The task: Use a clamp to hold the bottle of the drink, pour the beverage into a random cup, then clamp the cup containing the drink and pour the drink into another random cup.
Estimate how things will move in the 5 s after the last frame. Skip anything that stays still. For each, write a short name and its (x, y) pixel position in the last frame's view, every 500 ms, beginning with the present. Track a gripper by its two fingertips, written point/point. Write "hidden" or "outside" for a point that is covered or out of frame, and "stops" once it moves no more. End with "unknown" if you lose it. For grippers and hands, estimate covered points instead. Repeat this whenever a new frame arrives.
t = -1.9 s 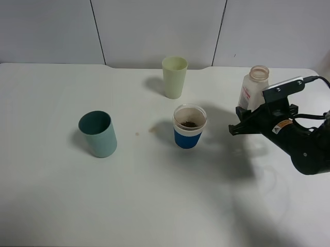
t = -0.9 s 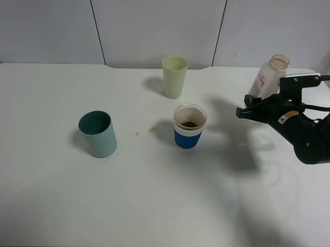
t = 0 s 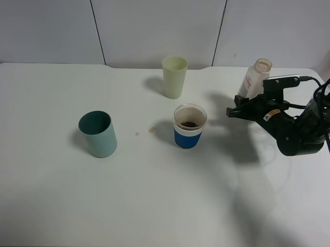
right gripper: (228, 112)/(238, 98) (226, 115)/(235, 101) (227, 112)/(234, 98) (228, 109)/(233, 95) (228, 105)/(232, 92) (234, 93)/(236, 80) (239, 83)/(240, 69) (247, 70)/(246, 56) (264, 59)/(258, 43) (291, 53)/(279, 35) (322, 57)/(303, 35)

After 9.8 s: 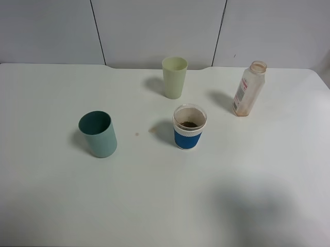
left gripper: outside outside outside outside outside outside outside outside (17, 90)/(0, 67) (47, 84)/(20, 60) (87, 82)/(51, 58)

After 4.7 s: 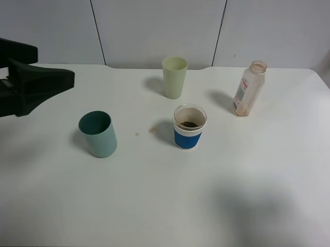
left gripper: (73, 79)/(37, 54) (97, 84)/(62, 60) (121, 88)/(87, 67) (142, 94)/(109, 75) (149, 107)/(117, 88) (160, 117)/(129, 98) (173, 126)/(142, 106) (186, 134)/(154, 114) (183, 136)/(154, 117) (180, 139)/(153, 120) (181, 142)/(153, 123)

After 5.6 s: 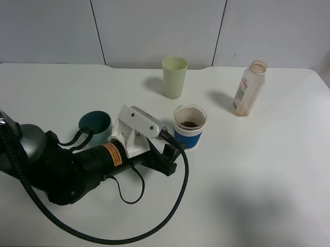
cup with blue sleeve: (189, 127) (189, 127) (189, 127) (189, 127) (189, 127) (189, 127) (189, 127) (191, 126) (193, 126) (196, 125) (199, 117)
left gripper: (184, 146)/(157, 127) (189, 143)/(162, 124) (193, 143)/(166, 123) (200, 140)/(169, 122) (206, 137)/(173, 120) (212, 134)/(175, 117) (215, 135)/(175, 118) (217, 135)/(174, 119) (216, 135)/(176, 118) (213, 134)/(178, 116) (216, 127)/(181, 109)

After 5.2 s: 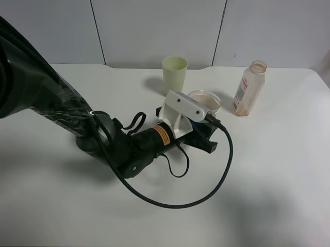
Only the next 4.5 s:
cup with blue sleeve: (200, 114) (199, 95) (183, 76) (153, 57) (120, 45) (95, 45) (63, 54) (50, 66) (45, 71) (25, 77)
left gripper: (218, 125)/(181, 107) (217, 108)/(180, 89) (200, 91)/(163, 71) (173, 70)/(134, 52) (140, 56)/(102, 40) (114, 55)/(76, 41) (84, 63)/(45, 51) (74, 76)/(32, 63) (71, 81)/(27, 70) (54, 86)/(7, 76)

